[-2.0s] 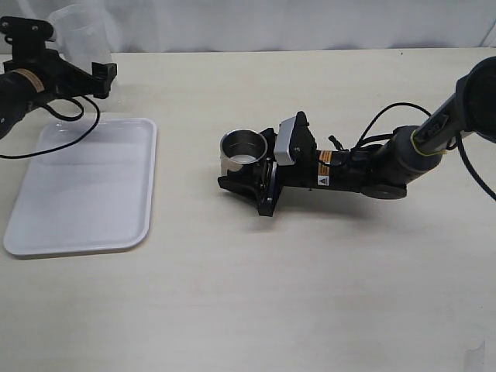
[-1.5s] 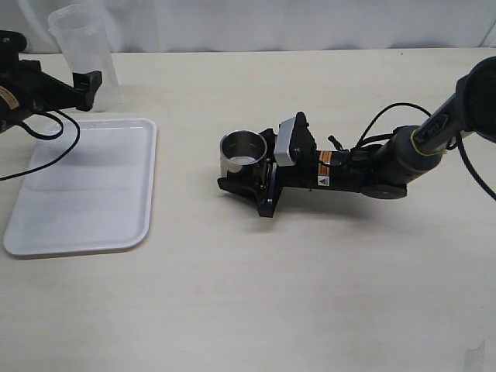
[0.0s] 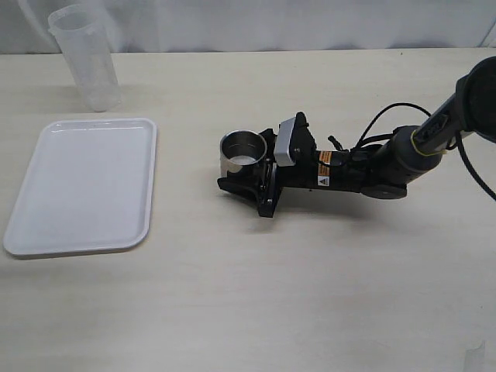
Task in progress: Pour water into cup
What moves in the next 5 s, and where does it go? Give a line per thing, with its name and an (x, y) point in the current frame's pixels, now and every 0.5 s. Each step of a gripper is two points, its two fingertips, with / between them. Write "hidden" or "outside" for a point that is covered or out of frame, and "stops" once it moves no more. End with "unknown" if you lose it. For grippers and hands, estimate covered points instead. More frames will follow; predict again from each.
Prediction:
stainless steel cup: (244, 160) (244, 160) (244, 160) (244, 160) (244, 160) (244, 160) (244, 161) (243, 163) (242, 163) (242, 158) (213, 154)
robot's right gripper: (217, 182)/(229, 147) (217, 182)/(229, 147) (217, 182)/(229, 147) (217, 182)/(229, 147) (217, 182)/(229, 147) (217, 182)/(229, 148) (217, 182)/(229, 148) (216, 185)/(227, 150) (216, 186)/(227, 151) (215, 179)/(225, 143) (186, 182)/(194, 144)

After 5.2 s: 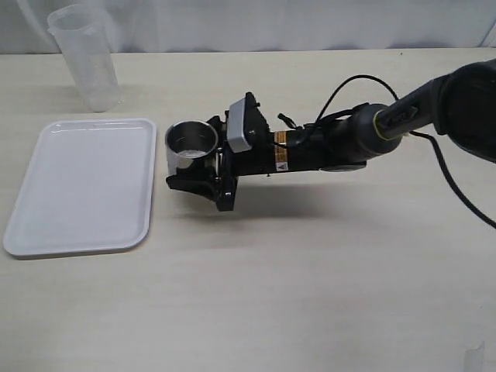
stainless steel cup: (194, 153) (122, 158) (90, 163) (88, 171) (88, 173) stops
robot's right gripper: (163, 182)/(170, 143) (93, 192)/(99, 146) (58, 192)/(66, 149) (62, 196)/(71, 156) (59, 195)/(69, 151) (57, 192)/(67, 148) (54, 186)/(71, 134) (39, 159)/(61, 104) (10, 95)/(44, 43) (23, 62)/(26, 58) (21, 33)/(23, 31)

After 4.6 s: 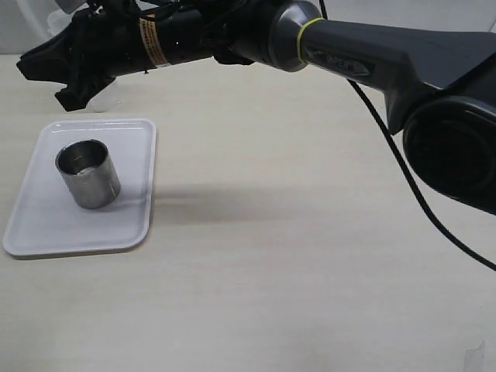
robot's right gripper: (21, 65)/(23, 63) (19, 19)/(21, 17) outside outside outside outside outside stops

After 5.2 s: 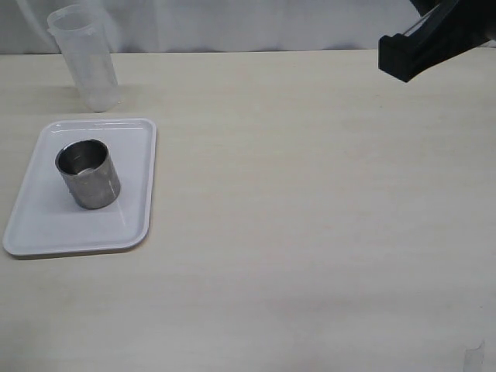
robot's right gripper: outside outside outside outside (471, 112)/(476, 108) outside outside outside (491, 205)/(494, 202) (491, 232)/(494, 230) outside

